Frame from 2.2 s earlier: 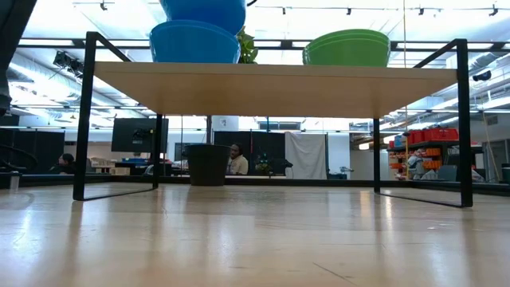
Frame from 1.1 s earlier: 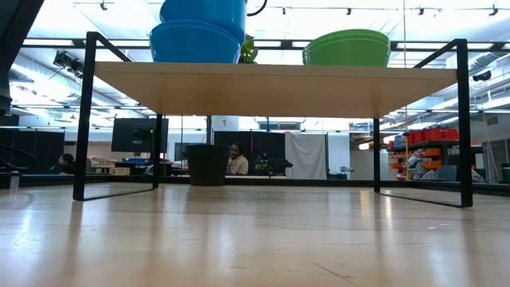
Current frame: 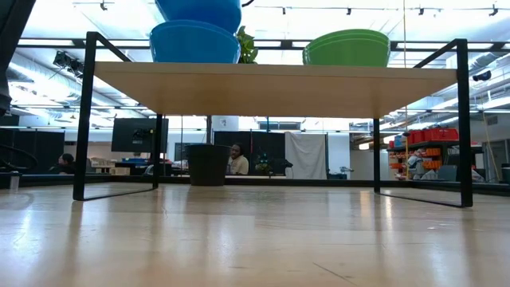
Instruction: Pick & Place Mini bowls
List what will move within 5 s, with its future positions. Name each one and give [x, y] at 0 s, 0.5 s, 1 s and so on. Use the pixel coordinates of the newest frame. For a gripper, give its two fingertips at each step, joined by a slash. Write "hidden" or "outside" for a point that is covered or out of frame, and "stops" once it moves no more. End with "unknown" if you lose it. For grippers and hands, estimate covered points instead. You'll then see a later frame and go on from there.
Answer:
blue mini bowl: [198, 10] [197, 9] [192, 5] [185, 3] [178, 1] [191, 4] [190, 10] [197, 16] [193, 21] [193, 27] [192, 36]
robot's left gripper: [197, 23]/[197, 23] [199, 26]/[199, 26] [189, 17]/[189, 17] outside [164, 8]/[164, 8] [184, 8]/[184, 8] [173, 27]/[173, 27] [179, 34]/[179, 34] [177, 37]/[177, 37] [175, 45]/[175, 45] [176, 51]/[176, 51]

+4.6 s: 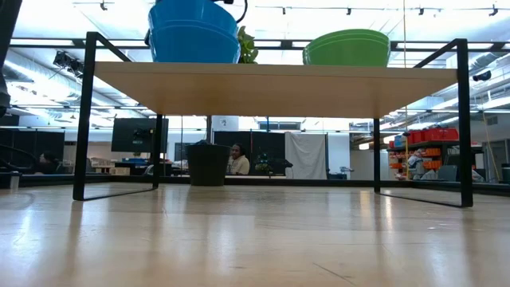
blue mini bowl: [193, 28] [191, 37] [194, 43] stops
robot's left gripper: [176, 47]/[176, 47] [176, 51]/[176, 51] [178, 51]/[180, 49] [178, 52]/[180, 48] [178, 50]/[179, 47] [175, 29]/[175, 26] [194, 4]/[194, 4] outside [165, 5]/[165, 5] [143, 20]/[143, 20] [125, 26]/[125, 26]

